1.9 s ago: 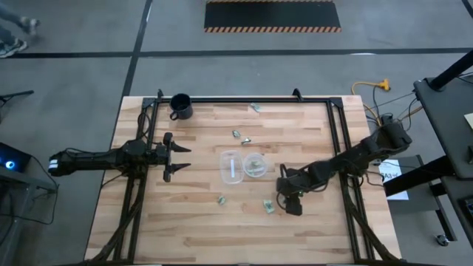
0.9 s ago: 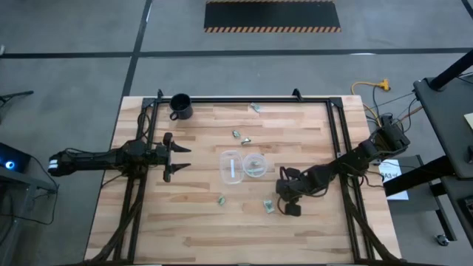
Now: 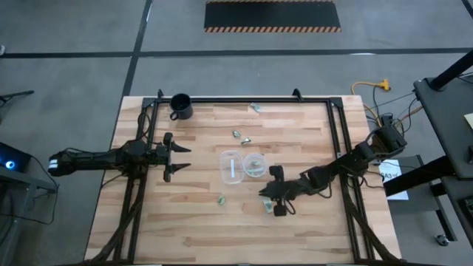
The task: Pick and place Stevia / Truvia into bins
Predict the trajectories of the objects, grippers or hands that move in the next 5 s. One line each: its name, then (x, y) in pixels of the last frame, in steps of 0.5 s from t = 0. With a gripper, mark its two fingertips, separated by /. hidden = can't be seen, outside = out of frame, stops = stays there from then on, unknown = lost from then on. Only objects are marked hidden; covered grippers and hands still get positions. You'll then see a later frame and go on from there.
green sweetener packet: (262, 195) (261, 185) (259, 175) (258, 166) (257, 165) stops
robot's right gripper: (259, 193)/(259, 193) (258, 182)/(258, 182) (263, 167)/(264, 166) (255, 163)/(256, 162) (253, 163)/(254, 162) (253, 164)/(254, 161) (252, 166)/(255, 161) (251, 170)/(254, 162) (250, 185)/(250, 173) (260, 196)/(258, 184) (269, 211)/(264, 200)

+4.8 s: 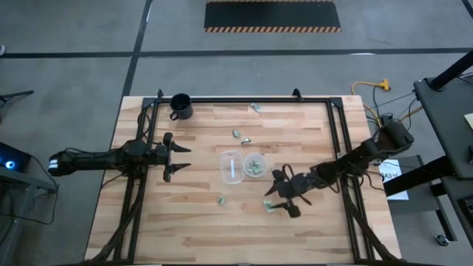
green sweetener packet: (268, 206) (268, 206) (268, 206) (268, 206) (267, 203) (266, 199) (265, 194) (263, 188) (261, 177) (261, 168) (260, 166)
robot's right gripper: (269, 208)/(265, 196) (268, 211)/(264, 201) (269, 211)/(266, 202) (269, 210)/(266, 203) (269, 207)/(269, 207) (267, 207)/(267, 207) (262, 194)/(262, 194) (260, 187)/(260, 187) (262, 172)/(262, 172) (257, 167)/(257, 167) (259, 164)/(259, 164)

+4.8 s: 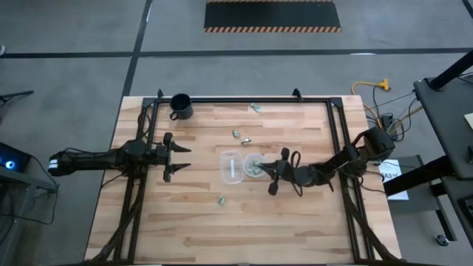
robot's right gripper: (259, 165)/(259, 165) (258, 164)/(258, 164) (255, 160)/(255, 159) (253, 162)/(253, 162) (252, 165)/(254, 158) (253, 166)/(255, 159) (243, 173)/(244, 166) (231, 183)/(229, 174) (229, 192)/(226, 183) (229, 199)/(224, 183) (223, 209)/(217, 195)

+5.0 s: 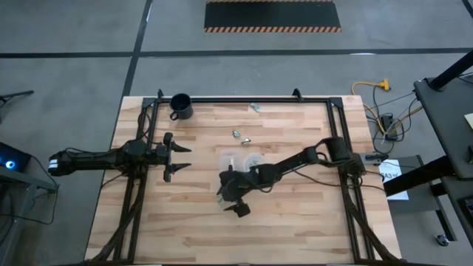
green sweetener packet: (221, 200) (221, 200) (221, 200) (221, 200) hidden hidden hidden (229, 181) (230, 170) (231, 164) (229, 162)
robot's right gripper: (223, 209)/(217, 195) (223, 211)/(217, 197) (223, 211)/(217, 196) (223, 209)/(218, 198) (220, 203)/(220, 203) (220, 202)/(220, 202) (223, 192)/(223, 192) (229, 184)/(229, 183) (229, 166)/(229, 165) (230, 162)/(230, 162) (228, 161)/(229, 161)

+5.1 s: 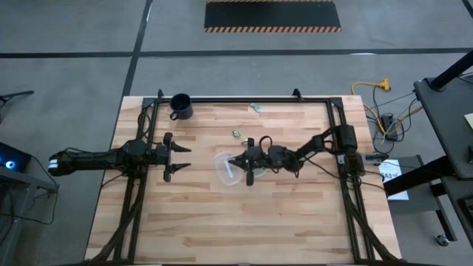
green sweetener packet: (229, 162) (229, 163) (229, 164) (227, 167) (225, 172) stops
robot's right gripper: (228, 160)/(228, 160) (228, 161)/(228, 160) (228, 163)/(228, 163) (227, 167)/(227, 161) (229, 165)/(230, 154) (241, 157)/(242, 144) (247, 149)/(249, 137) (250, 144)/(251, 134) (246, 145)/(247, 136) stops

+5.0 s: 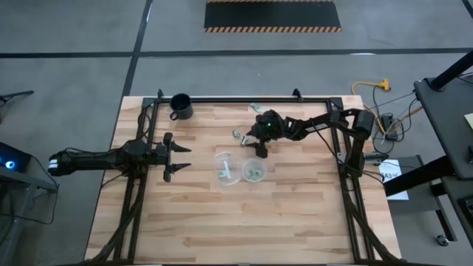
crumpled sweetener packet: (245, 140) (245, 140) (244, 140) (243, 140) (245, 139) (245, 148) (241, 157) (237, 159) (232, 161) (227, 165) (222, 168)
robot's right gripper: (246, 145)/(246, 136) (247, 146)/(246, 137) (244, 145)/(243, 136) (241, 143)/(241, 138) (244, 139)/(244, 138) (245, 149)/(244, 149) (238, 160)/(238, 160) (235, 160)/(235, 160) (231, 161)/(231, 160) (228, 161)/(228, 161) (220, 167)/(220, 167)

